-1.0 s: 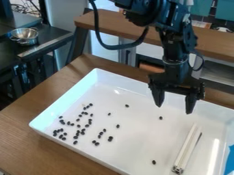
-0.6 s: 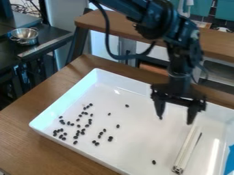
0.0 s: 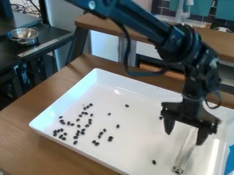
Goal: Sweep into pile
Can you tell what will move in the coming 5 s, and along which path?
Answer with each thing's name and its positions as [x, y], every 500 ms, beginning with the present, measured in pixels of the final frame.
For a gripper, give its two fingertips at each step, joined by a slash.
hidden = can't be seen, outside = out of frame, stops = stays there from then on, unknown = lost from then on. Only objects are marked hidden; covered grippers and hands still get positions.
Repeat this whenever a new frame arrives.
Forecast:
silver aluminium bar: [188, 148] [188, 148] [167, 143] [141, 137] [113, 130] [91, 124] [68, 118] [118, 113] [159, 124] [173, 127] [158, 121]
black beans: [84, 127] [84, 127] [84, 127] [84, 126] [80, 126] [72, 124] [64, 122] stops
robot gripper: [169, 134]/[198, 145] [170, 144]/[194, 154] [157, 145]/[171, 152] [131, 138]/[144, 144] [104, 132]/[116, 138] [81, 126]/[93, 131] [58, 120]/[70, 125] [111, 114]/[123, 118] [151, 127]/[165, 131] [164, 132]/[178, 136] [150, 125]/[163, 128]

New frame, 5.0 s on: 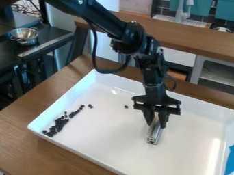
silver aluminium bar: [158, 121] [135, 113] [118, 105] [102, 102] [81, 105] [74, 107] [87, 103] [89, 105] [91, 107] [93, 109] [143, 121]
black beans: [66, 121] [65, 121] [65, 121] [63, 121] [60, 124] [58, 126] stops
white tray: [143, 132] [143, 132] [143, 132] [143, 132] [141, 133] [140, 135] stops
robot gripper: [150, 125]/[163, 128] [128, 117]/[141, 119] [111, 109]/[123, 110] [96, 107]/[108, 107] [74, 109]/[86, 109] [66, 111]/[78, 112] [77, 107]/[91, 106] [79, 109]/[93, 109] [82, 110]/[95, 111] [84, 112]/[97, 114] [135, 124]/[150, 127]

